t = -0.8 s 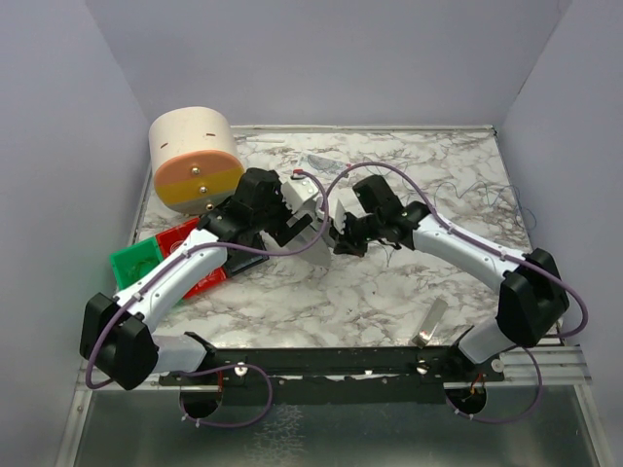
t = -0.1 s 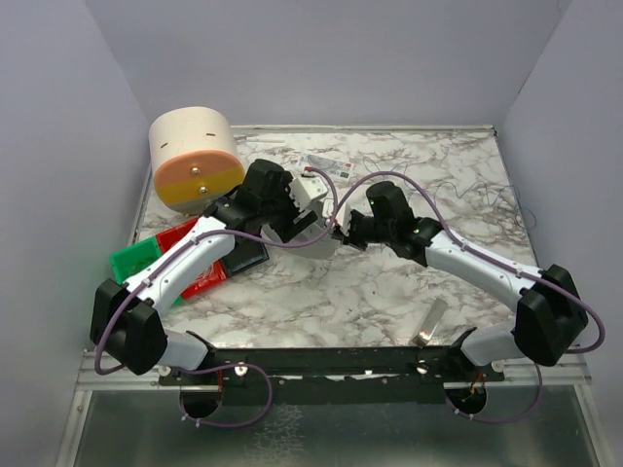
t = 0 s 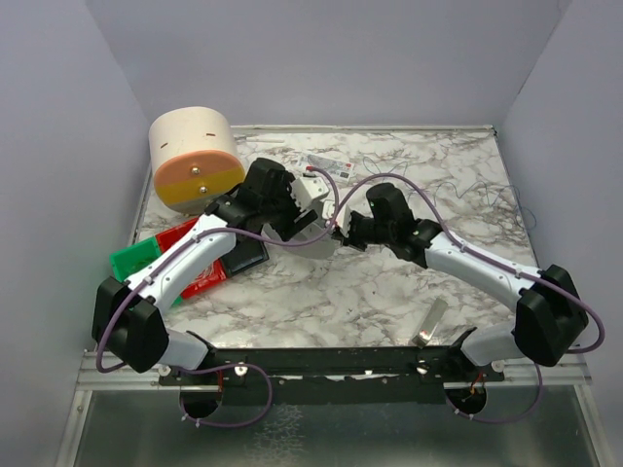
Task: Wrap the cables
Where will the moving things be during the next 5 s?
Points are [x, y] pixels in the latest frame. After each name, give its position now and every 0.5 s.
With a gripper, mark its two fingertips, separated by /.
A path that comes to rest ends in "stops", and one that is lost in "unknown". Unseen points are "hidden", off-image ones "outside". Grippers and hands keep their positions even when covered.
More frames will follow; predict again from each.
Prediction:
robot's left gripper: [290, 205]/[303, 227] [298, 214]/[304, 227] [302, 214]/[308, 232] [302, 205]/[311, 233] [303, 196]/[305, 228] [308, 196]/[307, 226] [308, 198]/[307, 226] [305, 198]/[305, 225] stops
robot's right gripper: [332, 236]/[332, 236] [335, 234]/[335, 234] [334, 232]/[334, 232] [334, 232]/[334, 232] [333, 238]/[333, 238] [334, 241]/[334, 241] [334, 248]/[335, 239] [330, 250]/[330, 241] [330, 246]/[331, 236] [331, 250]/[333, 231] [332, 259]/[333, 235]

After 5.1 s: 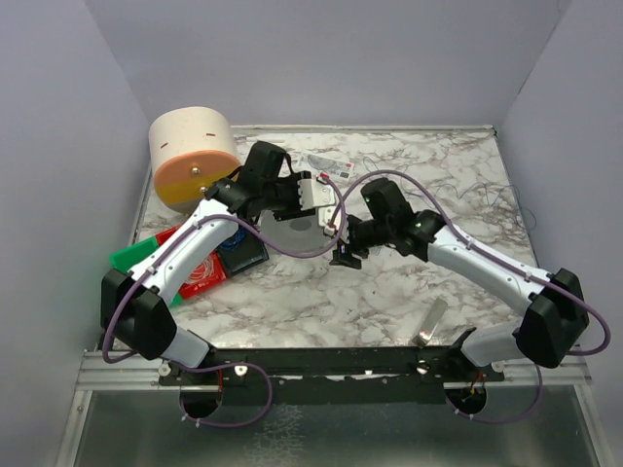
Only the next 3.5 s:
white cable spool: [297, 226] [303, 222] [311, 223] [313, 222] [309, 220] [306, 220] [302, 220] [298, 221]
thin blue wire: [441, 190] [428, 204] [428, 204] [429, 203] [433, 197] [435, 194] stops
robot's left gripper: [303, 197]/[304, 214] [304, 213]/[304, 229] [310, 221]/[308, 239] [308, 205]/[309, 227] [292, 179]/[303, 214] [254, 183]/[274, 214] [250, 190]/[272, 221] [252, 191]/[274, 221]
robot's right gripper: [332, 259]/[332, 235] [341, 232]/[346, 210] [344, 231]/[352, 213] [348, 238]/[353, 216] [339, 276]/[338, 252] [324, 270]/[329, 251] [318, 263]/[325, 248] [326, 253]/[326, 253]

